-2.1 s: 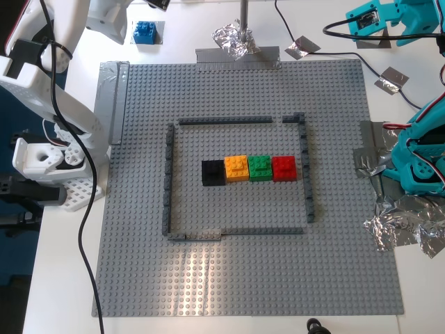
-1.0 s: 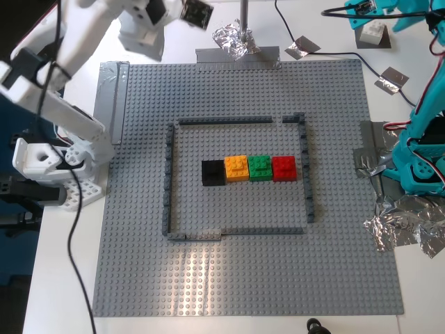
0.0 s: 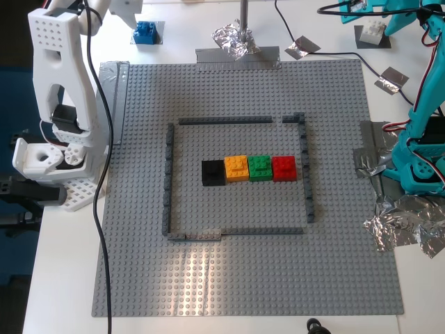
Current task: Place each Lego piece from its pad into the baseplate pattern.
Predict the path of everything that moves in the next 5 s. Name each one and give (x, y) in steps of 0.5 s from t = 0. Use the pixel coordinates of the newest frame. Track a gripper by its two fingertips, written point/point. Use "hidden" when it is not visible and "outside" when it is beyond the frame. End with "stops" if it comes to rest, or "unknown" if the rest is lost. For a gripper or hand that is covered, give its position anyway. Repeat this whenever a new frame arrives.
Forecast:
blue Lego brick: (145, 33) (145, 33) (146, 33) (146, 33) (143, 17) (146, 40) (151, 78) (157, 142) (186, 162) (188, 167) (190, 172)
white Lego brick: (373, 33) (373, 33) (373, 33) (373, 33) (377, 36) (380, 37) (383, 37) (383, 37) (383, 37) (378, 33) (372, 29)
left gripper: (135, 29)/(141, 11) (140, 32)/(145, 18) (143, 33)/(147, 24) (144, 33)/(147, 24) (140, 18)/(145, 9) (140, 40)/(146, 32) (143, 79)/(149, 70) (153, 142)/(152, 131) (182, 164)/(182, 153) (185, 168)/(185, 158) (188, 173)/(188, 162)
right gripper: (386, 35)/(381, 18) (381, 32)/(378, 16) (376, 30)/(374, 14) (374, 33)/(372, 17) (371, 36)/(373, 20) (371, 36)/(374, 20) (375, 36)/(377, 20) (387, 33)/(383, 19) (387, 37)/(382, 24) (380, 33)/(377, 22) (374, 30)/(372, 20)

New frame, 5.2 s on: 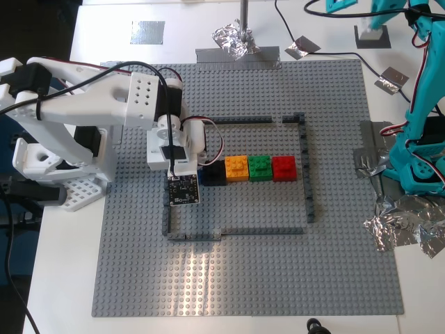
white Lego brick: (370, 27) hidden hidden (291, 78) (283, 112) (281, 142) (277, 163) (269, 174) (258, 181) (248, 187) (242, 190)
left gripper: (189, 175)/(189, 164) (183, 160)/(184, 148) (178, 146)/(178, 131) (155, 99)/(161, 86) (124, 54)/(129, 43) (116, 32)/(118, 22) (118, 29)/(120, 20) (124, 42)/(126, 34) (125, 44)/(127, 36) stops
right gripper: (371, 29)/(370, 19) (350, 38)/(347, 29) (328, 47)/(324, 38) (302, 73)/(296, 64) (288, 111)/(283, 102) (285, 141)/(281, 131) (280, 162)/(278, 152) (271, 174)/(269, 164) (260, 181)/(258, 171) (249, 189)/(248, 178) (243, 191)/(242, 181)

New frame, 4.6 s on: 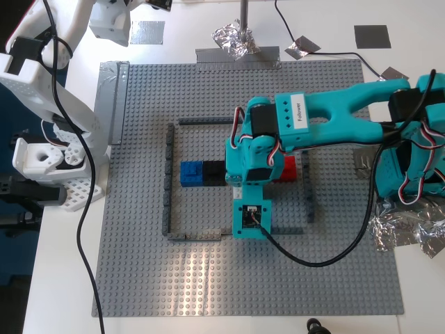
white Lego brick: (245, 189) (241, 190) (239, 190) stops
right gripper: (247, 190)/(245, 180) (242, 191)/(241, 181) (239, 193)/(238, 182) (236, 193)/(236, 182) (236, 193)/(235, 181) (236, 193)/(234, 179) (237, 192)/(235, 176) (245, 186)/(242, 172) (253, 181)/(249, 167) (263, 147)/(257, 134) (289, 104)/(282, 92)

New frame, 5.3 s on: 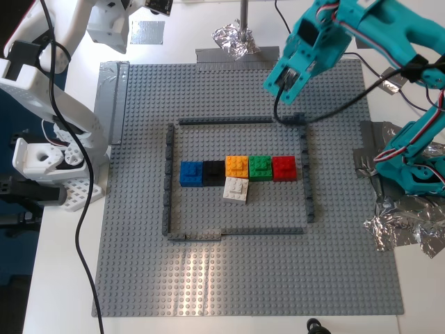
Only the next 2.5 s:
right gripper: (311, 75)/(303, 63) (338, 53)/(331, 43) (369, 42)/(364, 33) (381, 39)/(377, 30) (389, 37)/(386, 28) (395, 35)/(392, 27)

